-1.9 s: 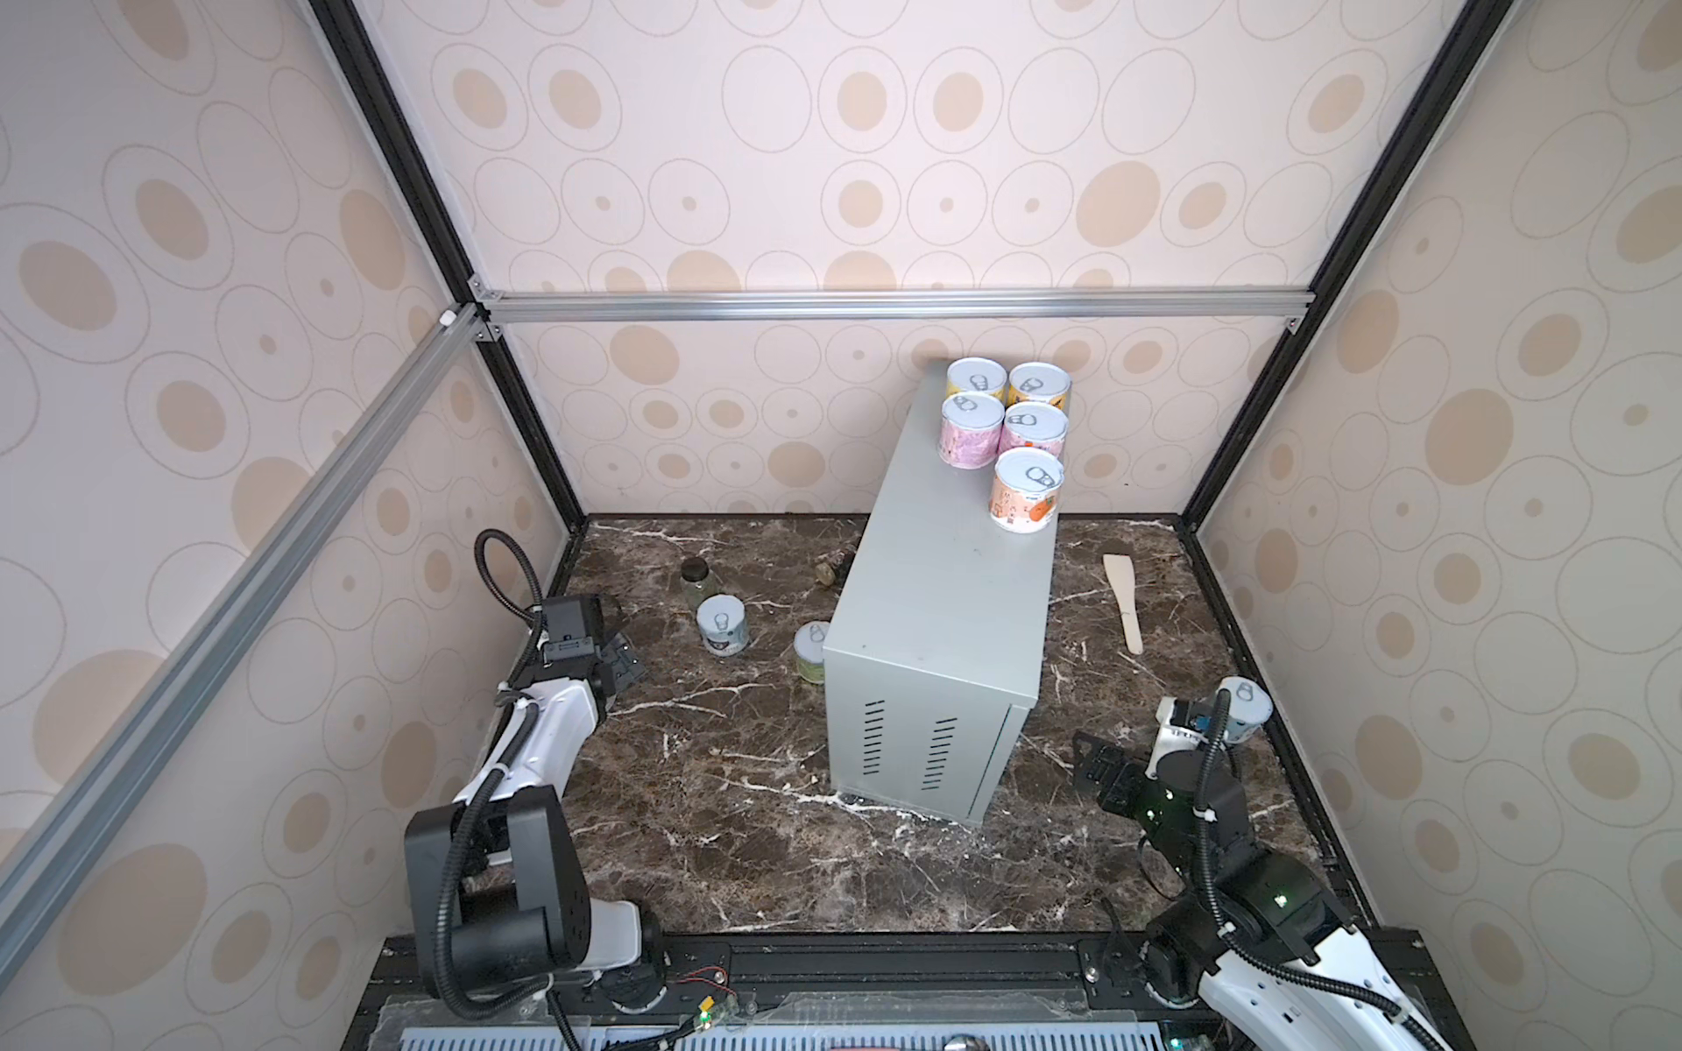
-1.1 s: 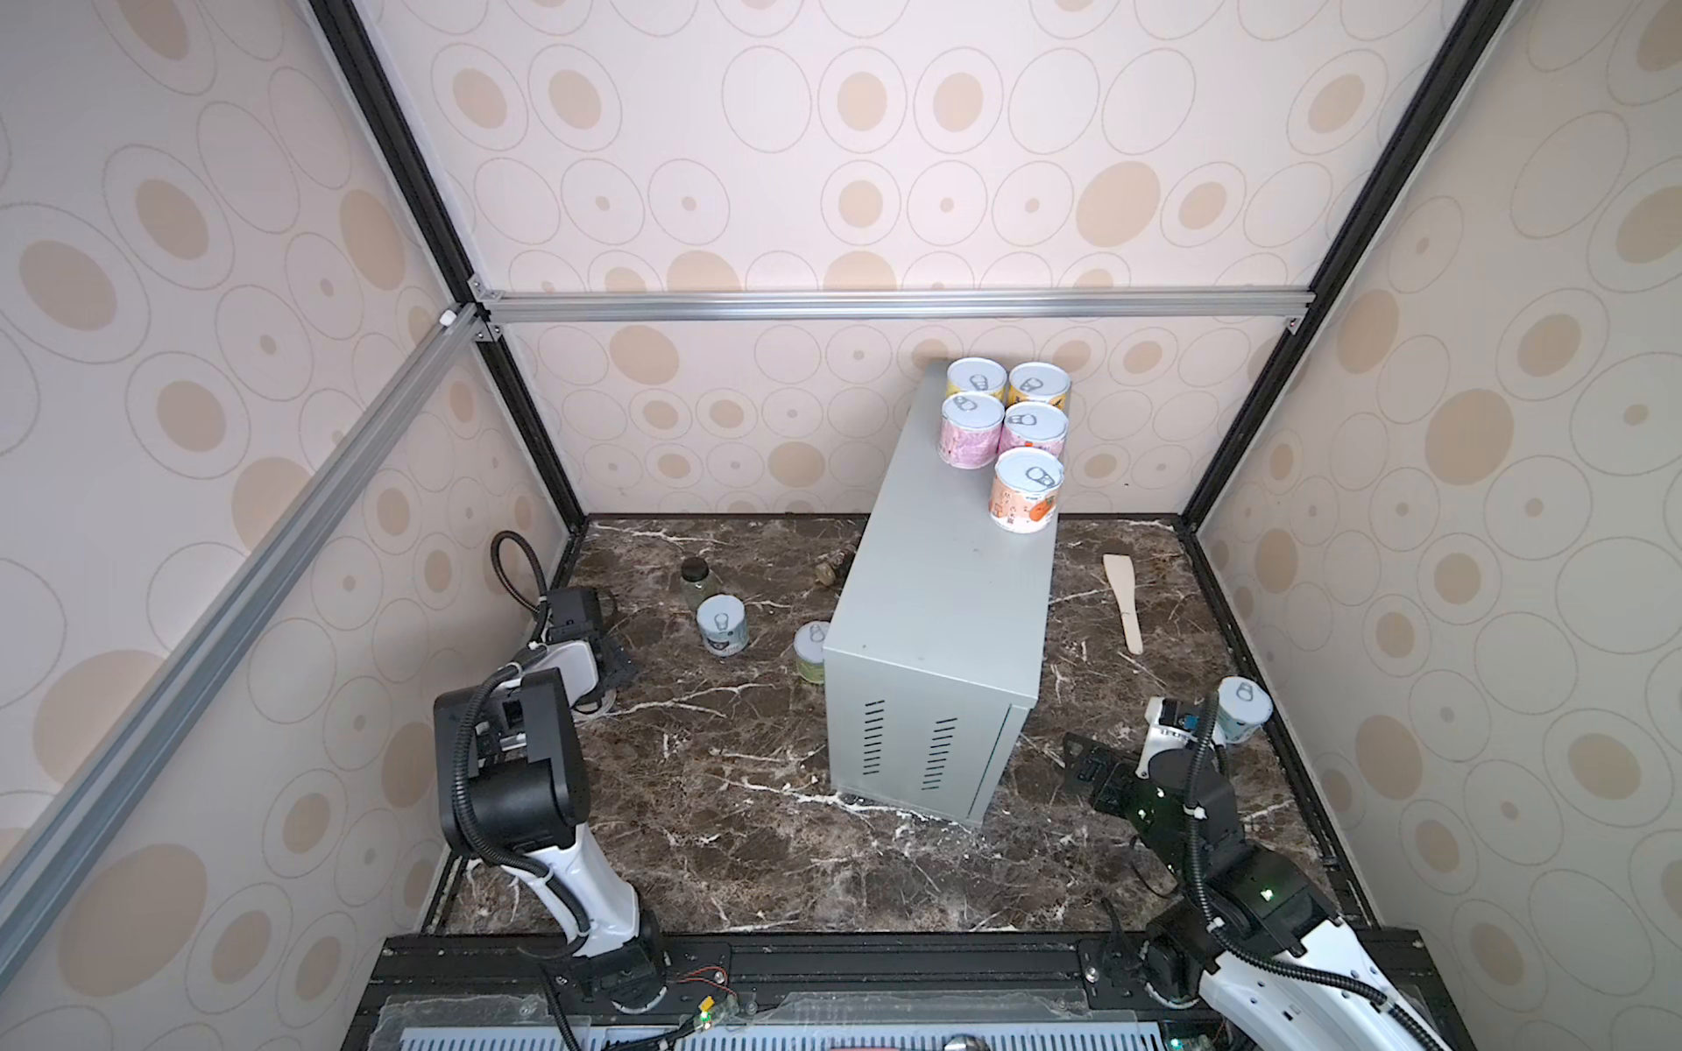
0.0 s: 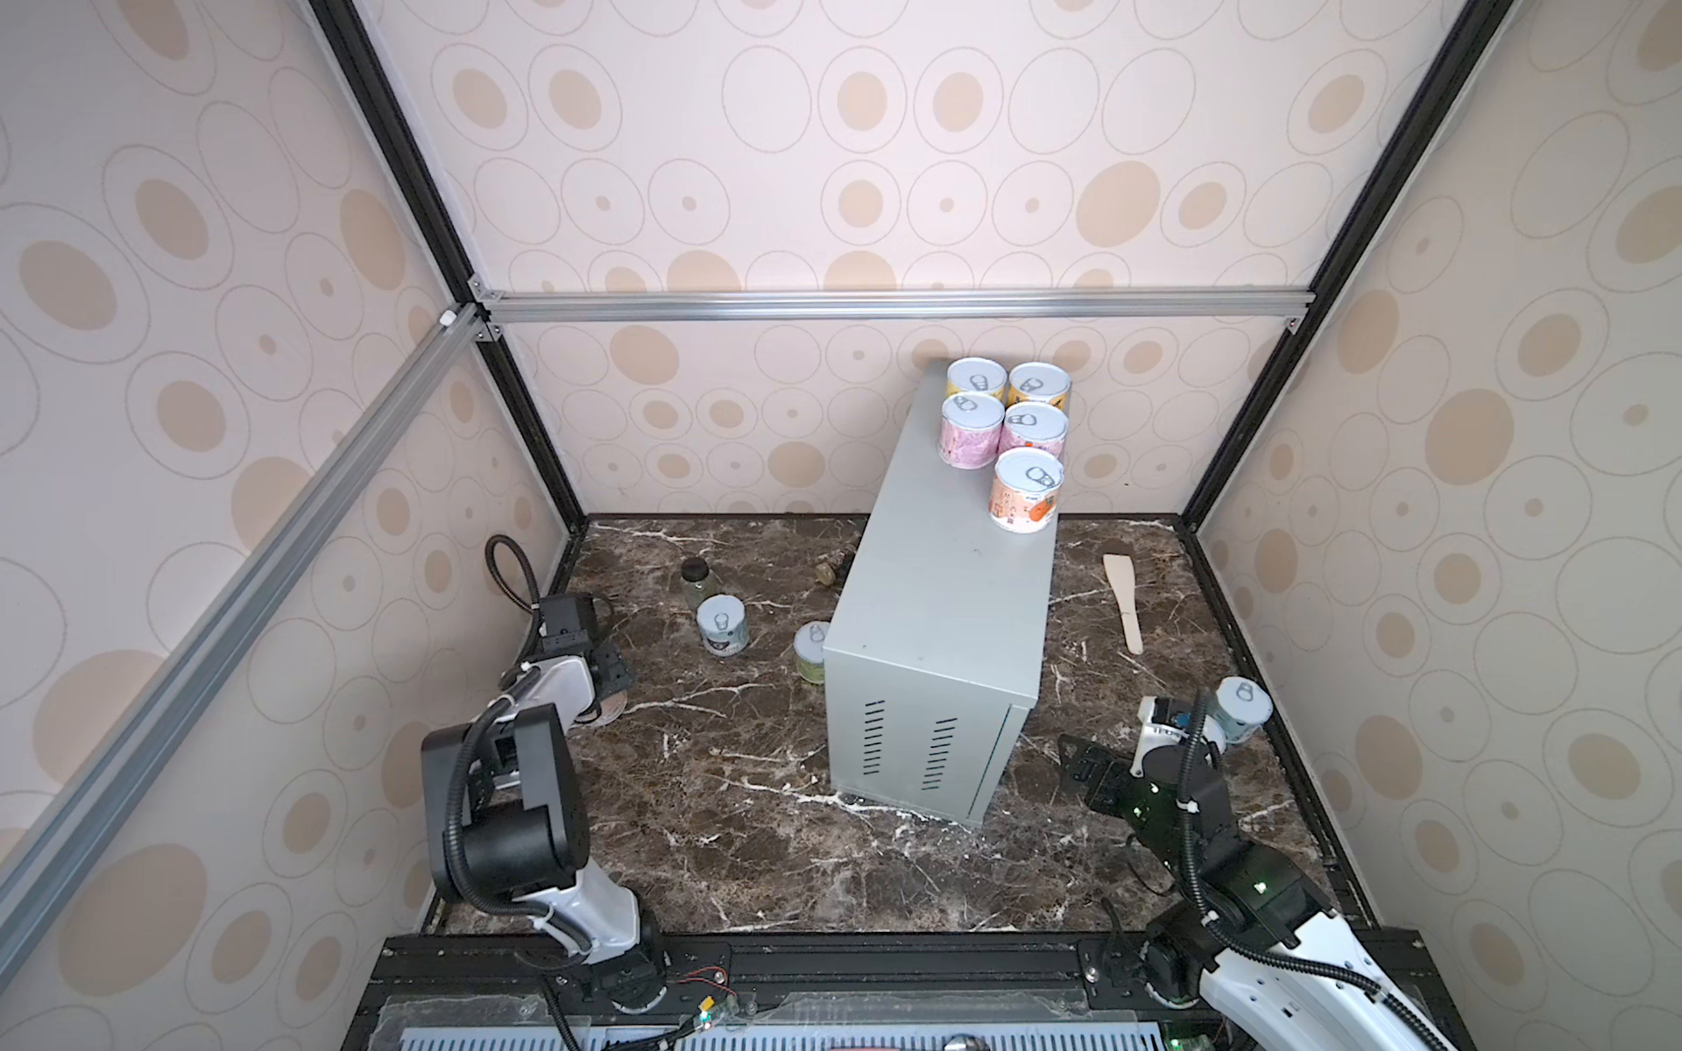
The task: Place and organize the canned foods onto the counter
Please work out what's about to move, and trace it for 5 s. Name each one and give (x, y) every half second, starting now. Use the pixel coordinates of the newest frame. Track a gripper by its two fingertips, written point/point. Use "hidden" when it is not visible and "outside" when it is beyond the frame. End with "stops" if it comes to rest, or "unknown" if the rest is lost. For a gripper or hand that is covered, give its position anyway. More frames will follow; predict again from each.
peach-labelled can: (602, 694) (639, 660) (667, 620) (712, 550) (760, 525) hidden hidden (922, 536) stops
robot's left gripper: (565, 696)/(612, 672) (602, 654)/(652, 633) (636, 620)/(689, 604) (677, 524)/(734, 519) (788, 496)/(848, 507) (876, 503)/(936, 527) (903, 503)/(962, 529) (905, 495)/(978, 528) (861, 474)/(942, 509) (857, 563)/(901, 586) (882, 556)/(917, 573)
robot's right gripper: (1064, 737)/(1126, 757) (1060, 739)/(1120, 755) (1073, 747)/(1135, 762) (1076, 751)/(1139, 764) (1081, 745)/(1146, 754) (1082, 751)/(1149, 759) stops

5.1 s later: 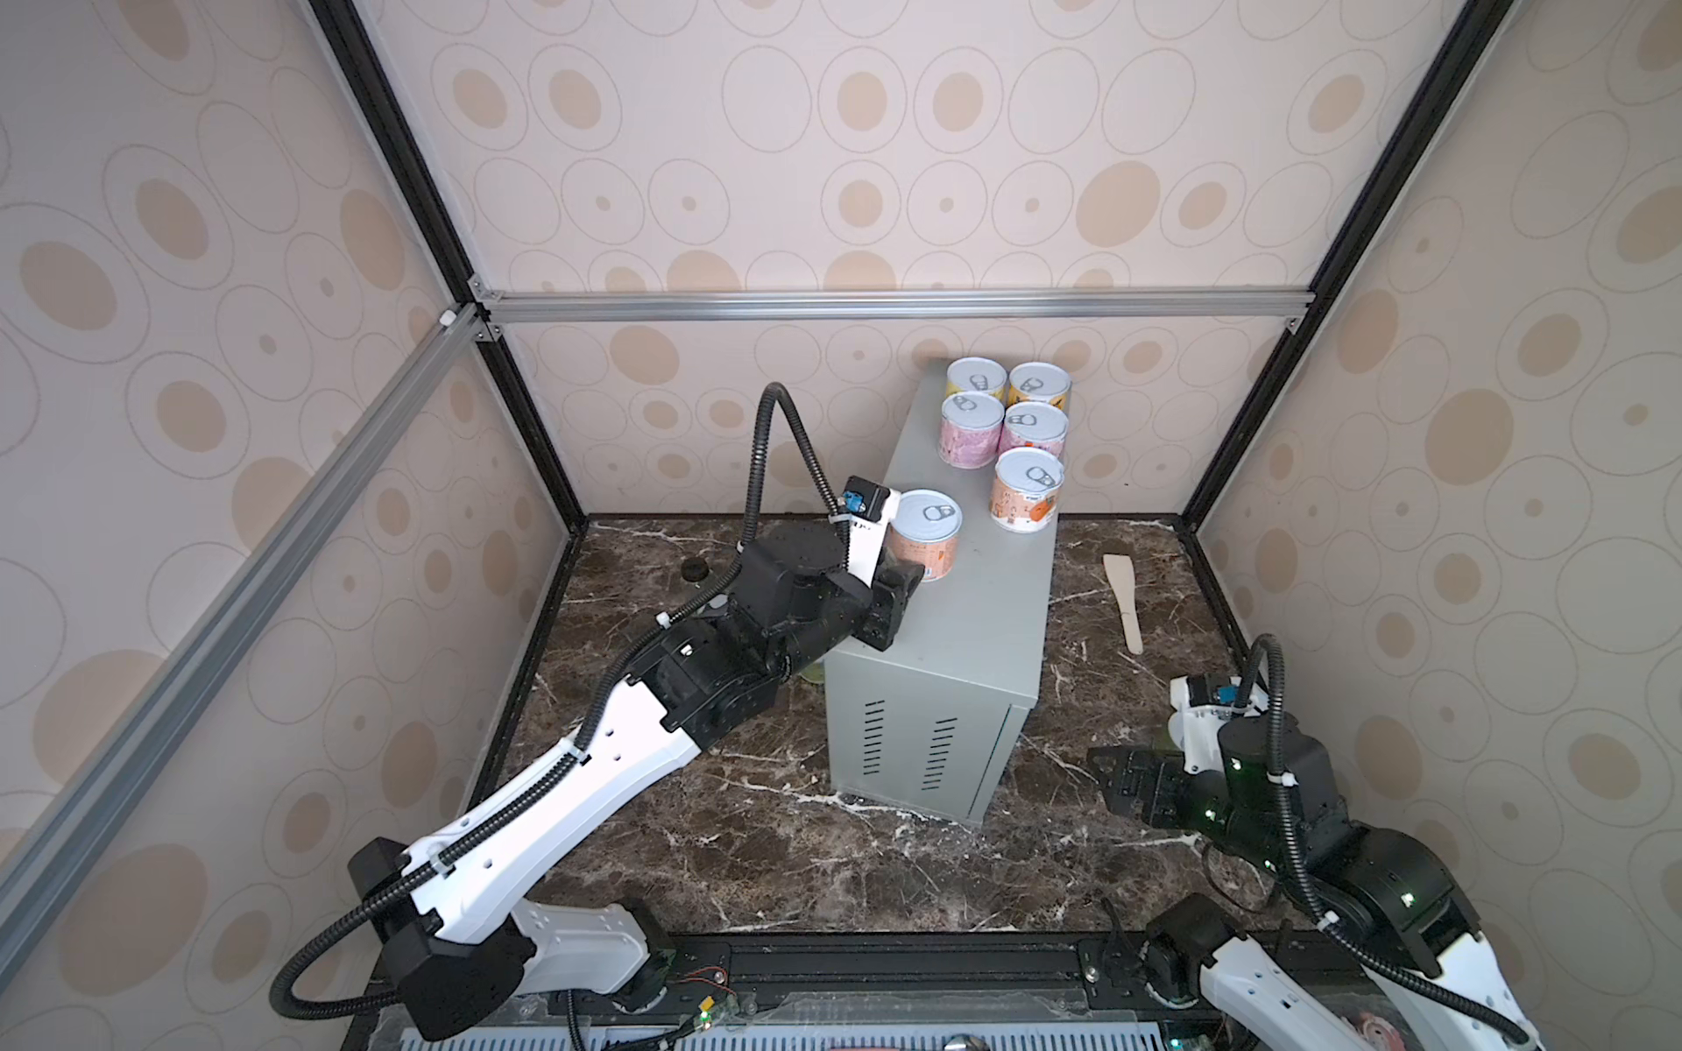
peach-labelled can: (925, 533) (942, 514) (959, 495) stops
robot's left gripper: (888, 555)/(922, 572) (917, 545)/(949, 558) (926, 522)/(958, 532) (932, 509)/(965, 518) (915, 502)/(976, 518) (794, 530)/(879, 546) (697, 630)/(779, 636) (703, 679)/(777, 684) (711, 676)/(783, 683) stops
robot's right gripper: (1090, 752)/(1160, 759) (1086, 753)/(1157, 758) (1086, 752)/(1157, 757) (1087, 750)/(1157, 755) (1095, 746)/(1169, 755) (1115, 726)/(1196, 750) (1154, 724)/(1232, 767) (1166, 729)/(1236, 778) (1162, 721)/(1227, 766) (1165, 710)/(1226, 752) (1168, 716)/(1214, 745)

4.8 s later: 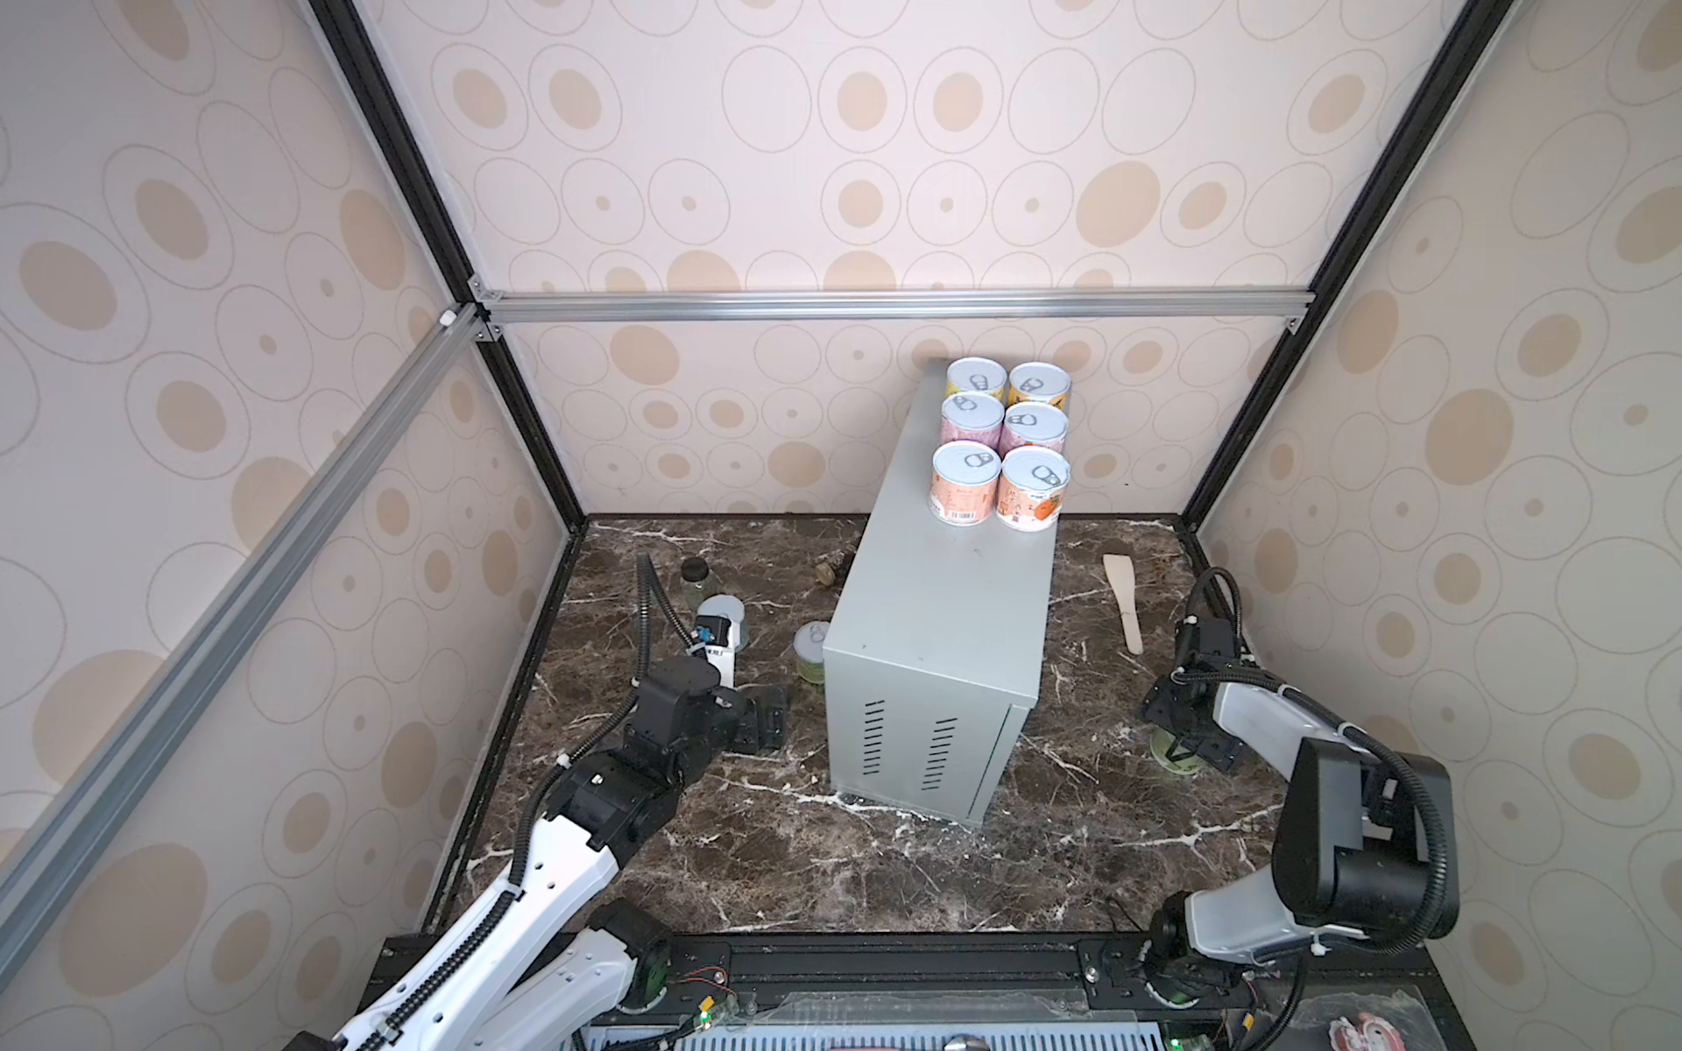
green-labelled can: (1177, 744) (1168, 736) (1166, 719) (1172, 687) (1176, 666) (1181, 654) (1168, 636) (1141, 604) (1088, 577) (1047, 570) (1023, 566)
robot's left gripper: (719, 681)/(790, 689) (719, 682)/(790, 689) (720, 682)/(791, 690) (721, 680)/(792, 689) (714, 664)/(787, 672) (715, 651)/(789, 657) (719, 649)/(793, 655) (726, 659)/(798, 666) (732, 677)/(802, 685) stops
robot's right gripper: (1167, 715)/(1222, 750) (1161, 716)/(1207, 745) (1154, 698)/(1200, 729) (1163, 662)/(1212, 693) (1158, 642)/(1213, 665) (1167, 635)/(1228, 645) (1142, 617)/(1203, 621) (1117, 582)/(1179, 581) (1062, 558)/(1122, 554) (1015, 554)/(1077, 544) (987, 555)/(1049, 541)

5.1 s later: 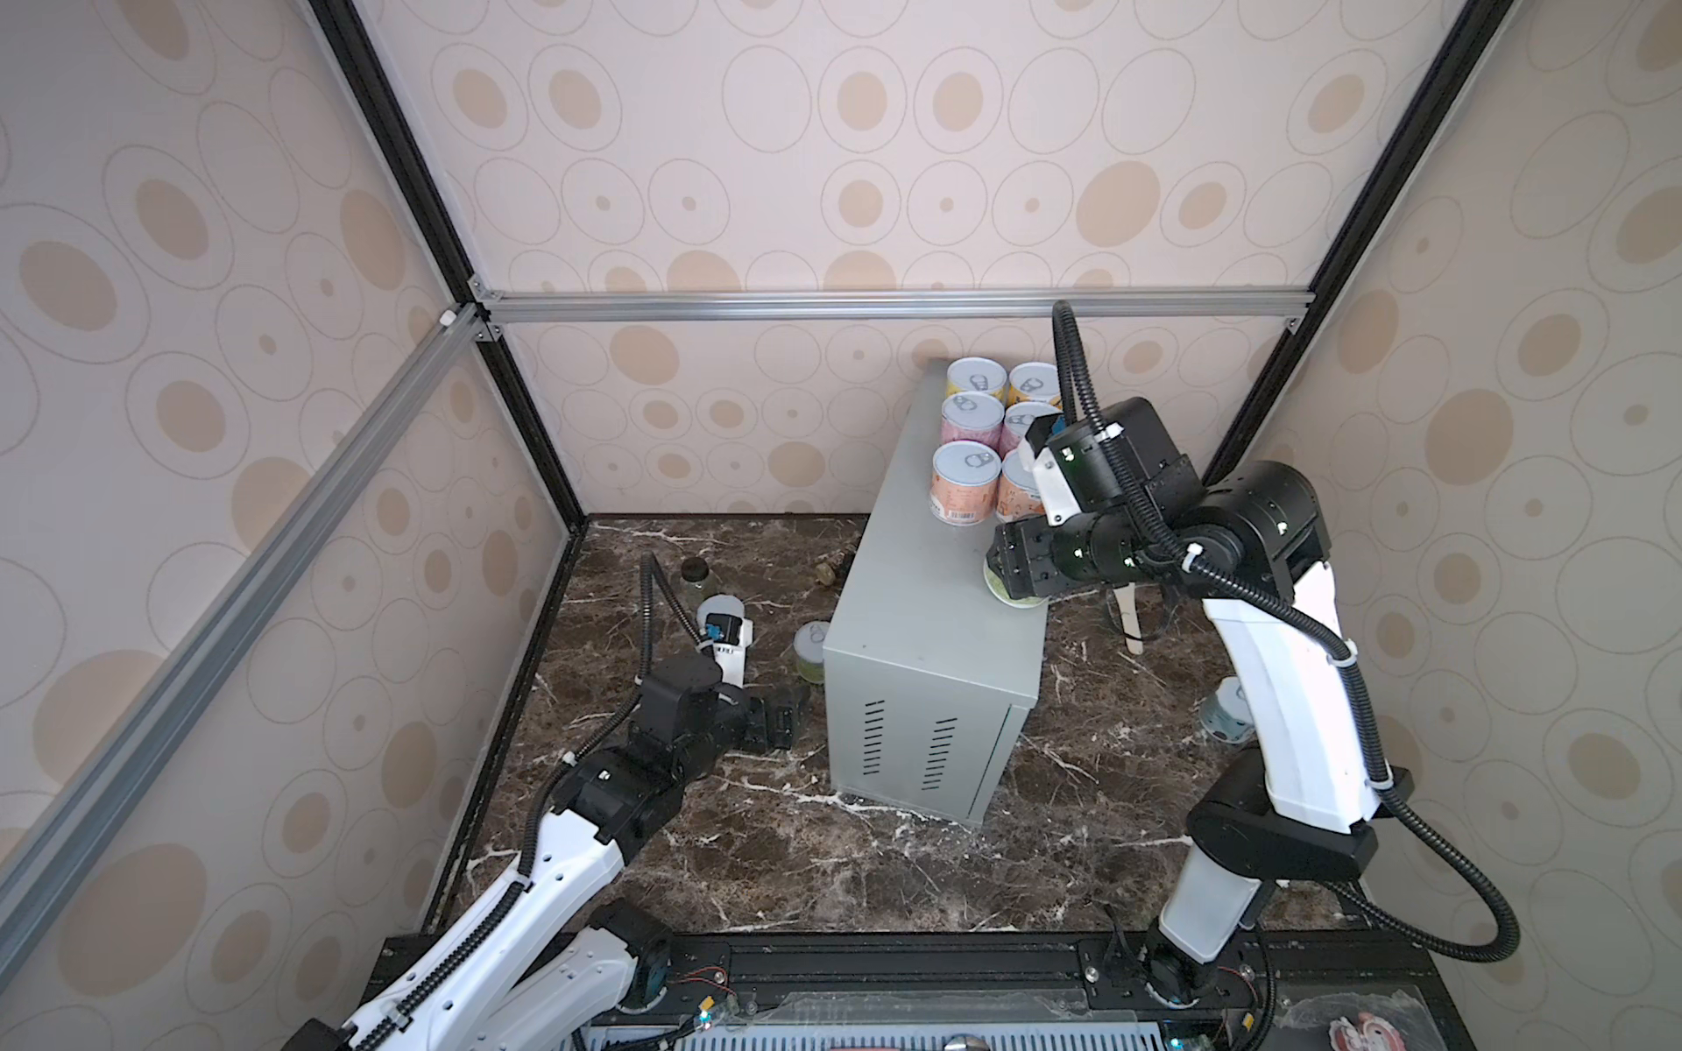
green-labelled can: (1020, 565) (1017, 565) (1020, 572) (1020, 570) (1022, 569) (1022, 562) (1021, 549) (1020, 540) stops
robot's right gripper: (990, 553)/(1053, 540) (985, 554)/(1047, 540) (975, 559)/(1052, 539) (1033, 570)/(1110, 551) (1047, 610)/(1110, 602) (1021, 578)/(1072, 577) (1022, 566)/(1063, 567) (1032, 554)/(1073, 557) (1002, 555)/(1080, 556) (993, 550)/(1059, 552) (1008, 544)/(1068, 547)

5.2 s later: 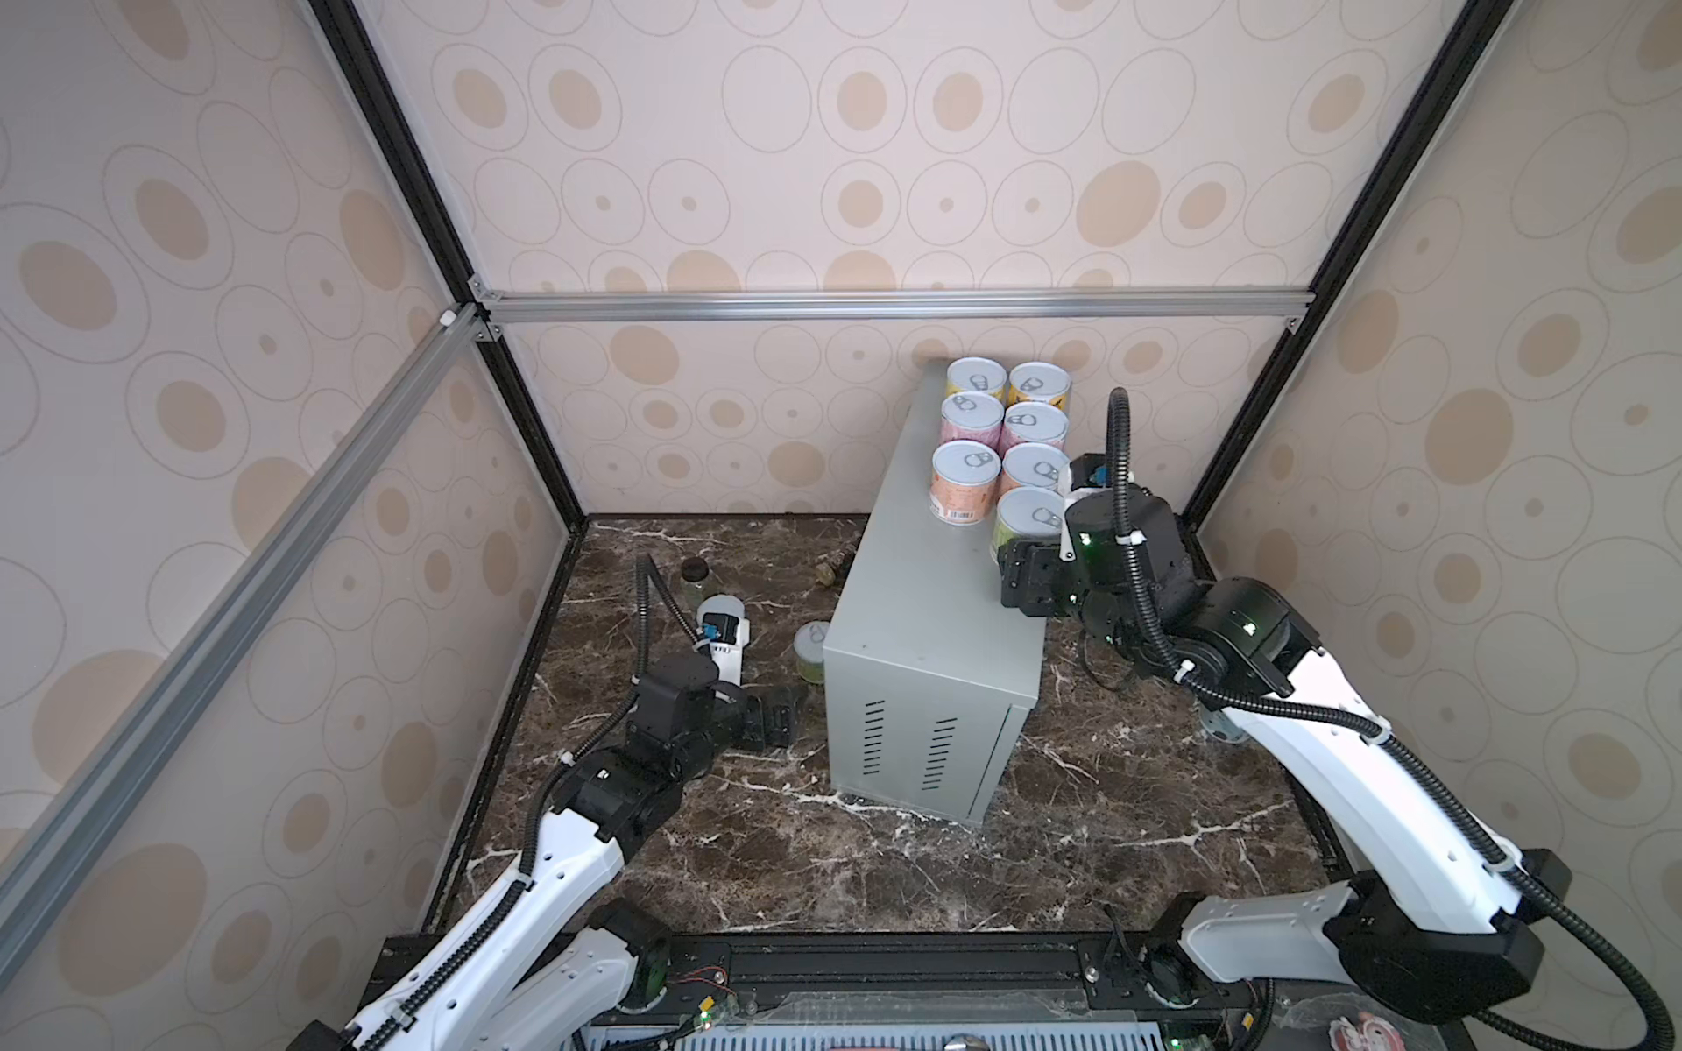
robot's left gripper: (736, 680)/(804, 689) (730, 681)/(798, 689) (728, 654)/(799, 660) (737, 648)/(805, 652) (755, 647)/(820, 651) (782, 623)/(843, 626) (778, 636)/(838, 641) (756, 645)/(814, 648) (754, 655)/(814, 654) (764, 644)/(816, 641) (770, 646)/(814, 644)
robot's right gripper: (1003, 545)/(1070, 548) (999, 552)/(1079, 553) (1110, 577)/(1188, 590) (1105, 672)/(1171, 703) (1077, 709)/(1136, 739) (1071, 706)/(1131, 734) (1071, 708)/(1132, 734) (1069, 708)/(1129, 735) (1065, 712)/(1124, 737) (1065, 720)/(1124, 744) (1065, 725)/(1124, 749)

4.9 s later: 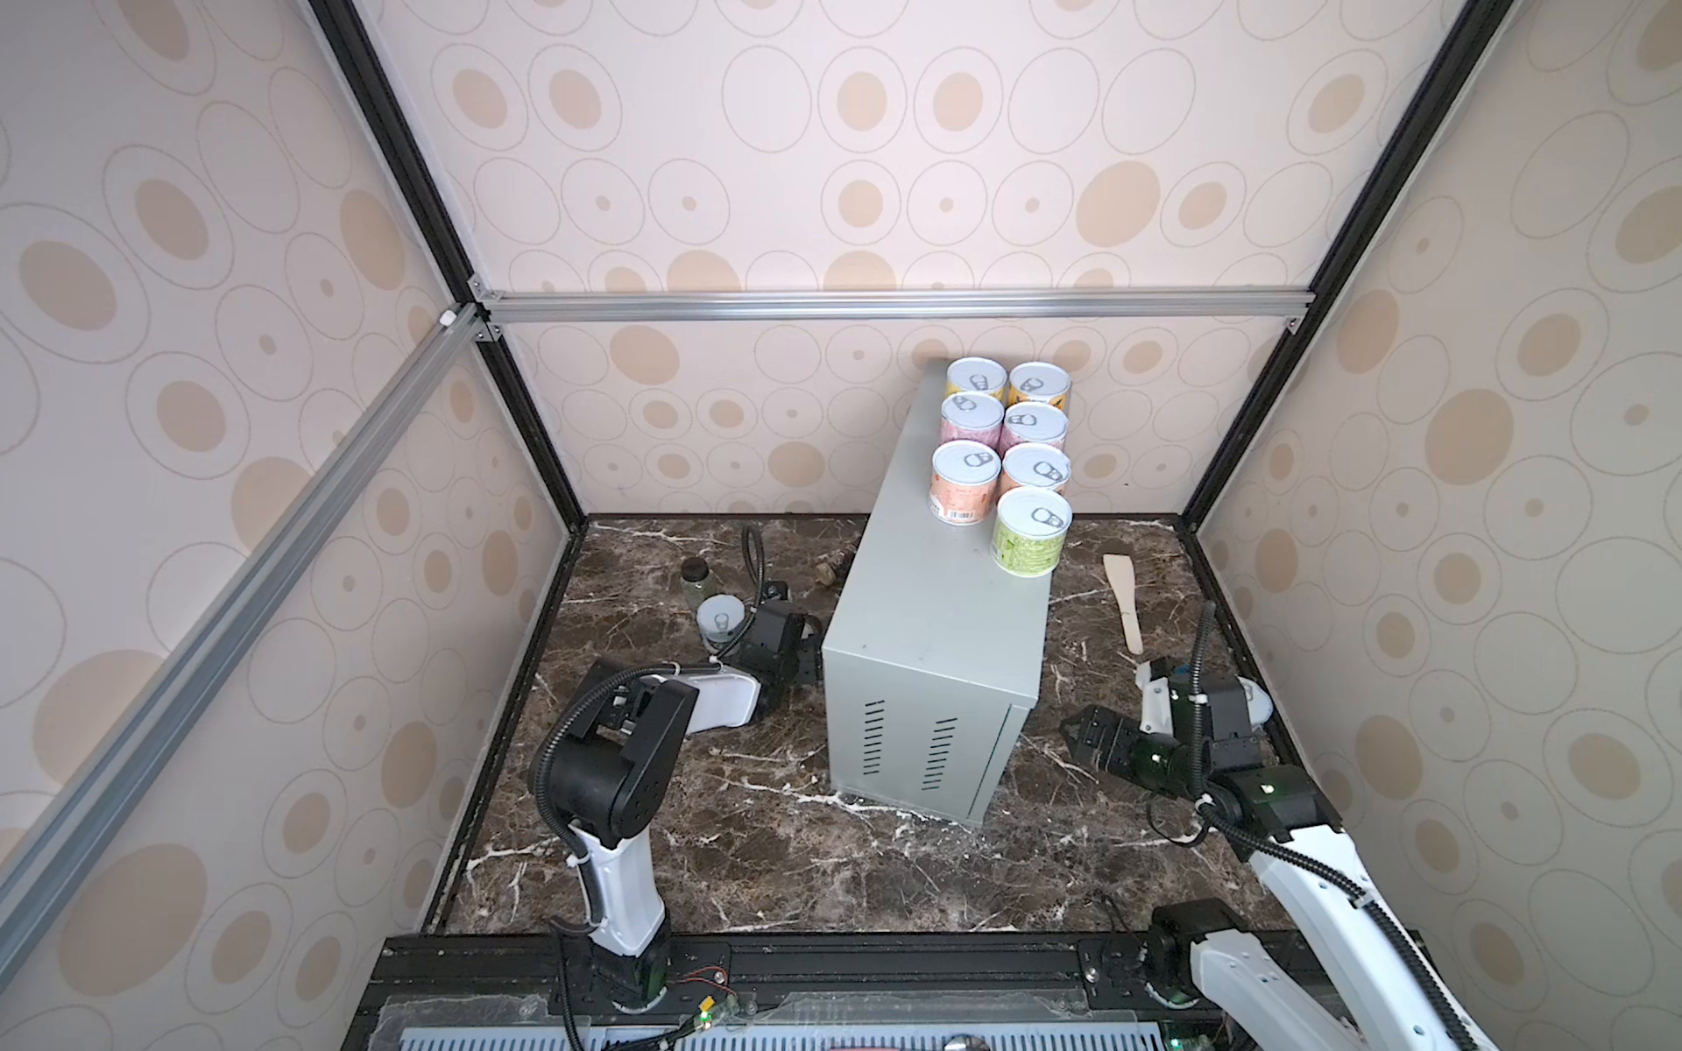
green-labelled can: hidden hidden (770, 647) (760, 647) (761, 596) (780, 555) (846, 552) (904, 558) (924, 557) stops
robot's left gripper: (769, 647)/(815, 645) (764, 656)/(808, 652) (743, 642)/(791, 635) (737, 659)/(788, 659) (733, 591)/(789, 596) (752, 545)/(810, 558) (823, 543)/(881, 565) (880, 553)/(937, 581) (900, 546)/(958, 576) (900, 535)/(966, 570) (871, 520)/(943, 558)

